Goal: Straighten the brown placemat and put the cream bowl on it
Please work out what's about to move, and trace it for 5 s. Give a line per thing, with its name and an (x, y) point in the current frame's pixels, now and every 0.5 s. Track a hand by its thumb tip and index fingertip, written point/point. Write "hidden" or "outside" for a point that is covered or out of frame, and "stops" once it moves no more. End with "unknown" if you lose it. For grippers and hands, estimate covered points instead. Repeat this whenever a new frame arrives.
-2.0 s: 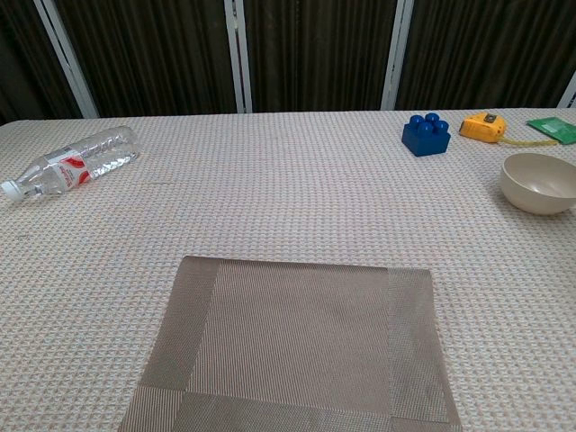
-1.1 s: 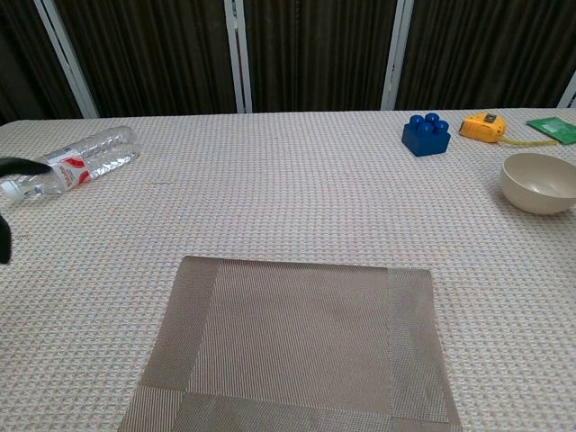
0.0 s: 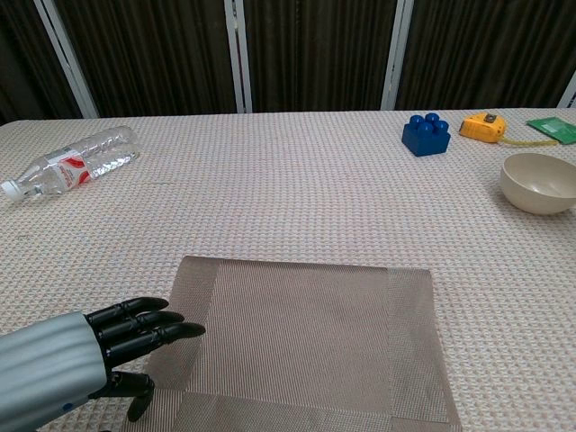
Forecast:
brown placemat: (300, 349) (300, 349) (300, 349) (301, 348) (302, 347) (303, 346) (301, 341) (299, 322) (296, 285) (278, 295) (280, 301)
left robot hand: (108, 430)/(132, 419) (101, 430)/(121, 418) (113, 430)/(133, 421) (121, 428)/(140, 419) (133, 423)/(146, 416) (143, 416)/(150, 416) (173, 344)/(179, 343) (227, 175)/(233, 170) (188, 132)/(191, 125) (148, 148)/(150, 140) outside

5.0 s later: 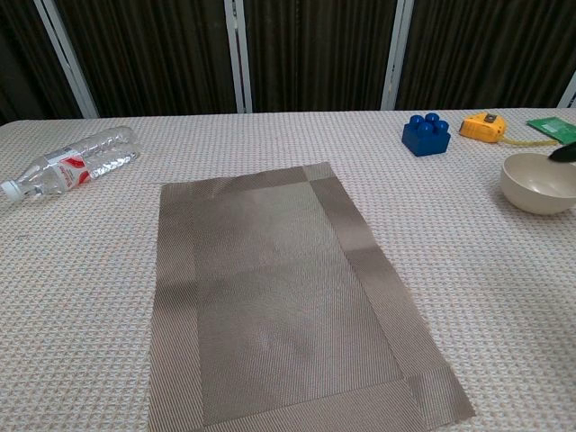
brown placemat: (280, 301) (280, 301) (280, 301) (280, 301) (279, 301) (278, 299) (275, 297) (275, 296) (294, 300) (342, 309) (383, 288)
right robot hand: (574, 261)/(551, 158) (547, 429)/(406, 297) (460, 424)/(346, 329) (455, 419)/(347, 333) (457, 423)/(351, 341) (447, 415)/(354, 344) (429, 399)/(366, 353) (417, 385)/(398, 373) (448, 381)/(442, 375) (535, 373)/(524, 366) (551, 242)/(544, 239)

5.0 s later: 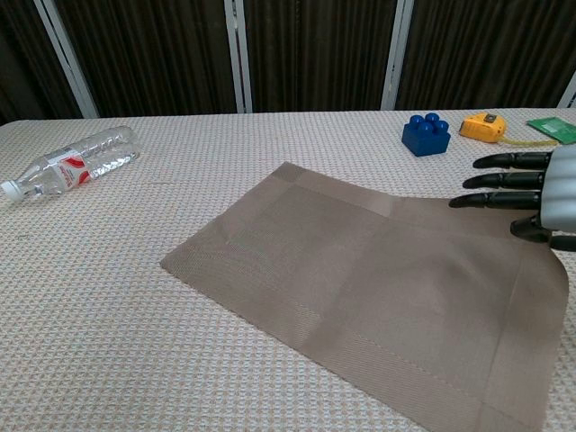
brown placemat: (383, 288) (378, 256) (373, 261) (373, 261) (373, 261) (373, 261) (373, 261) (375, 260) (375, 264) (357, 282) (325, 302)
left robot hand: outside outside outside outside (141, 285)/(177, 236) (162, 292)/(194, 247) (182, 285)/(210, 253) (195, 283)/(208, 266) (205, 294)/(209, 284) (182, 328)/(186, 318) (136, 368)/(142, 355)
right robot hand: (551, 242)/(544, 239) (506, 179)/(497, 176) (539, 161)/(441, 111) outside outside outside outside outside outside outside outside

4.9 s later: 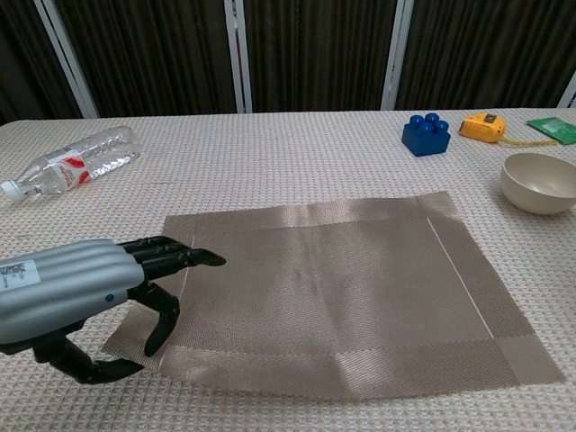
brown placemat: (329, 301) (310, 308) (308, 312) stops
cream bowl: (541, 184) (541, 184) (541, 184) (541, 184) (541, 184) (541, 184) (538, 173) (503, 152) (381, 166) (291, 231) (296, 247)
left robot hand: (142, 366)/(148, 354) (109, 373)/(118, 359) (54, 371)/(150, 244) outside outside outside outside outside outside outside outside
right robot hand: outside outside outside outside outside (558, 217)/(546, 180) (539, 203)/(541, 185) (503, 186)/(508, 168) (405, 208)/(404, 189) (323, 269)/(320, 255) (328, 282)/(324, 269)

